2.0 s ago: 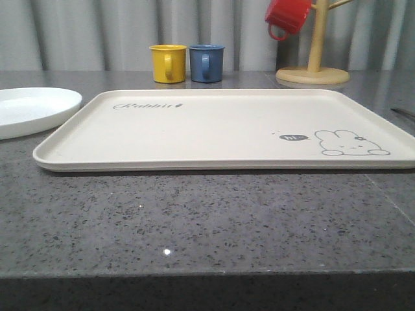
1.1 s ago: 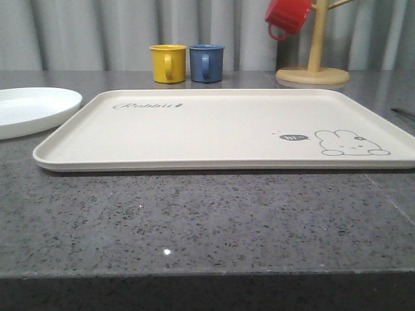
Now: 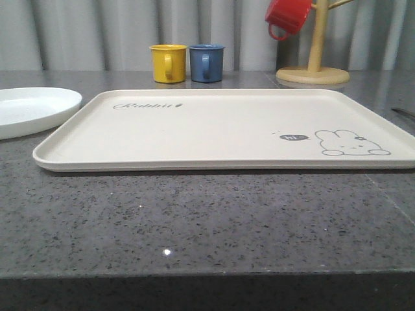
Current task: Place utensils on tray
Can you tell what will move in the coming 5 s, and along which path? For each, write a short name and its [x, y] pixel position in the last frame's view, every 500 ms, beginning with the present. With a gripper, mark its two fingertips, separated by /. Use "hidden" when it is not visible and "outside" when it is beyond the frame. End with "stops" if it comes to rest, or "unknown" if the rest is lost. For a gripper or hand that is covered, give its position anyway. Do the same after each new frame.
white plate: [9, 112] [9, 112] [9, 112] [9, 112] [9, 112] [9, 111] [19, 87] [91, 107] [161, 126] stops
left gripper: outside outside outside outside outside outside outside outside [115, 110]/[105, 116] [154, 49]/[128, 54] outside

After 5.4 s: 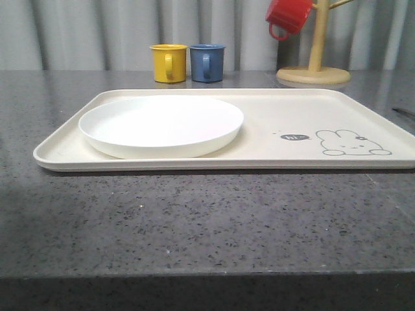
metal fork: [411, 116] [411, 116] [411, 116] [411, 117] [410, 117] [410, 117] [360, 111] [301, 104] [289, 127] stops
right gripper: outside outside outside outside outside outside outside [286, 102]/[296, 104] [271, 121]/[292, 124] [304, 75]/[331, 73] outside

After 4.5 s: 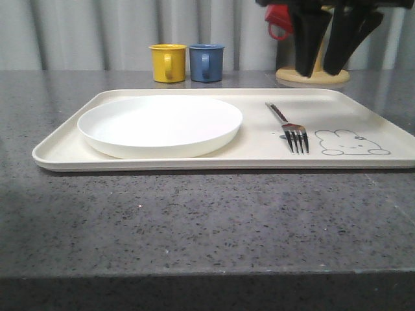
pair of metal chopsticks: hidden hidden hidden hidden [410, 100] [379, 105] [325, 112] [318, 120] [318, 124] stops
right gripper: [304, 75]/[331, 73] outside outside outside outside outside [316, 115]/[328, 121] [330, 107]/[345, 113] outside outside outside

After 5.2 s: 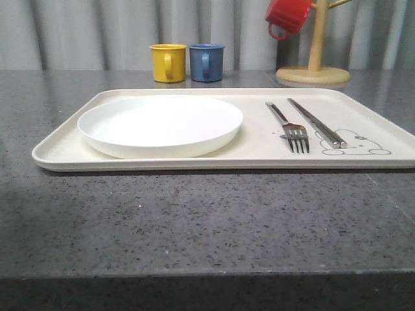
metal spoon: hidden hidden hidden [395, 92] [367, 116] [364, 127] stops
right gripper: outside outside outside outside [353, 113]/[363, 115] [350, 124]/[361, 127] outside outside outside outside outside

